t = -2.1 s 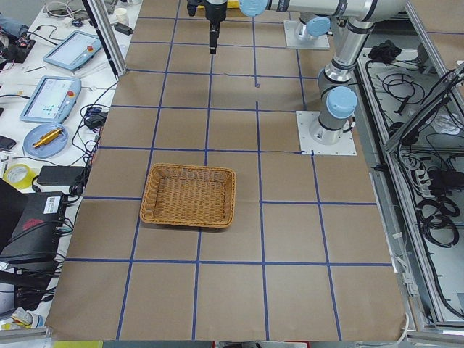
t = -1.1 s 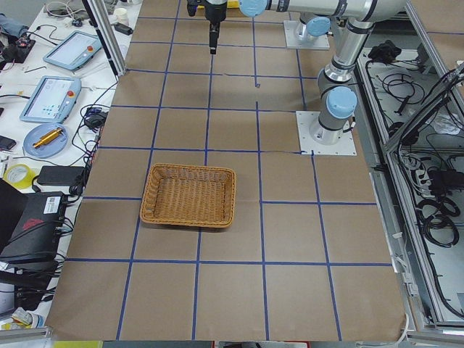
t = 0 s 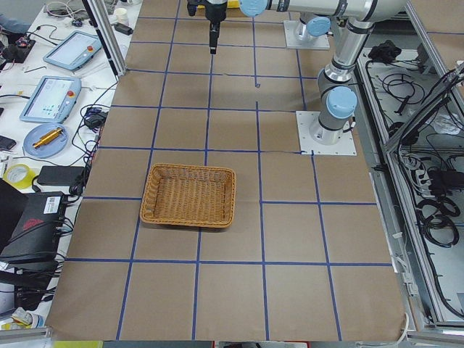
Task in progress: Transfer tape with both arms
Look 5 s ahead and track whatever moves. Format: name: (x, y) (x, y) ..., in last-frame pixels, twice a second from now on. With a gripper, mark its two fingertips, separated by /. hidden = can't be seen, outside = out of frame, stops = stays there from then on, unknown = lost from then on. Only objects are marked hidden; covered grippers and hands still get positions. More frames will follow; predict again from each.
robot's right gripper: outside outside outside outside outside outside outside outside outside outside (205, 27)/(206, 24)

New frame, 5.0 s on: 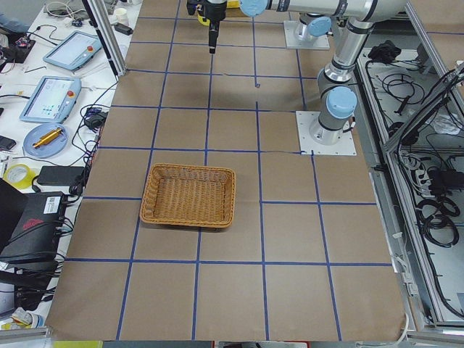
yellow tape roll: (207, 17) (208, 42) (209, 66) (209, 69) (210, 70) (210, 70) (210, 70) (210, 70) (209, 70) (206, 67) (195, 71)
robot's left gripper: (212, 54)/(214, 40) (212, 53)/(214, 39) (212, 53)/(214, 39) (212, 53)/(214, 39) (213, 53)/(215, 39) (211, 50)/(214, 37) (203, 60)/(205, 47) (205, 72)/(207, 60) (205, 78)/(207, 69) (205, 76)/(205, 73) (193, 80)/(193, 77)
robot's right gripper: (206, 23)/(207, 21) (200, 57)/(202, 54) (204, 73)/(206, 71) (204, 77)/(209, 73) (199, 59)/(205, 52) (208, 17)/(214, 8) outside outside outside outside outside

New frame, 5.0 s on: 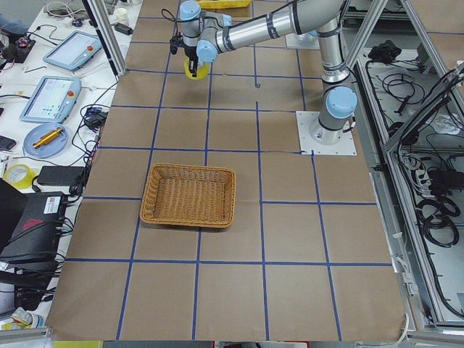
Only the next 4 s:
yellow tape roll: (196, 67) (183, 102) (191, 150) (193, 182) (193, 192) stops
robot's left gripper: (194, 78)/(195, 75) (180, 111)/(181, 107) (184, 162)/(186, 157) (186, 201)/(189, 196) (187, 205)/(189, 200) (179, 174)/(185, 163) (193, 108)/(197, 97) (215, 66)/(216, 56) (215, 55)/(217, 42)

